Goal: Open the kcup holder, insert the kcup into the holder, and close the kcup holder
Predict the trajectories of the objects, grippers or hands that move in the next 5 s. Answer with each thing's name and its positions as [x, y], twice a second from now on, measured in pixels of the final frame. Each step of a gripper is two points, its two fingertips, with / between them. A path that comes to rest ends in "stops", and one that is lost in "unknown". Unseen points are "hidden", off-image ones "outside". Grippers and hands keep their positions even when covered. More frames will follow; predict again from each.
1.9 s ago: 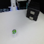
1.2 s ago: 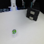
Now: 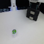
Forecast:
black k-cup holder drawer with silver handle: [33, 12] [33, 12] [33, 12] [33, 12] [33, 12] [33, 13] [33, 14] [32, 14] [32, 15] [32, 16] [32, 16]
robot gripper with teal finger pads: [30, 8]/[36, 9] [31, 10]/[36, 12] [31, 12]/[36, 13] [31, 13]/[35, 14] [30, 14]/[35, 15] [30, 15]/[34, 16] [29, 16]/[34, 18] [29, 18]/[34, 19] [28, 19]/[33, 21] [28, 20]/[33, 22] [26, 21]/[33, 24]

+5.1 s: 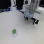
white k-cup with green lid: [14, 33] [14, 33] [14, 33] [14, 33] [14, 33] [14, 33] [14, 33] [14, 33] [14, 33] [16, 31] [18, 27]
robot gripper with teal finger pads: [26, 21]/[33, 24] [22, 22]/[29, 28] [17, 23]/[22, 31] [13, 27]/[17, 35] [13, 30]/[15, 37] [13, 31]/[15, 37] [14, 31]/[15, 35] [14, 31]/[15, 34] [14, 31]/[15, 34] [15, 28]/[17, 32] [17, 24]/[19, 29]

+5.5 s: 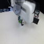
white k-cup with green lid: [21, 24] [25, 19] [29, 14] [32, 10] [33, 10] [33, 10] [33, 11] [32, 12] [32, 14] stops
robot gripper with teal finger pads: [19, 20]/[22, 26] [23, 16]/[26, 20] [27, 12]/[31, 14] [30, 7]/[35, 8] [31, 8]/[35, 9] [31, 8]/[35, 10] [31, 9]/[35, 10] [31, 11]/[35, 12] [31, 12]/[35, 13] [31, 12]/[36, 13] [31, 10]/[38, 12]

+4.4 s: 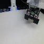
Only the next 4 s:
black k-cup holder drawer with silver handle: [32, 16] [32, 16] [32, 16] [32, 16] [32, 16] [32, 16] [32, 15] [33, 13] [33, 13]
robot gripper with teal finger pads: [30, 12]/[36, 14] [31, 10]/[38, 12] [30, 11]/[37, 13] [29, 16]/[36, 19] [28, 20]/[35, 23] [29, 21]/[35, 22] [30, 20]/[36, 21] [33, 18]/[38, 18] [34, 16]/[40, 15]

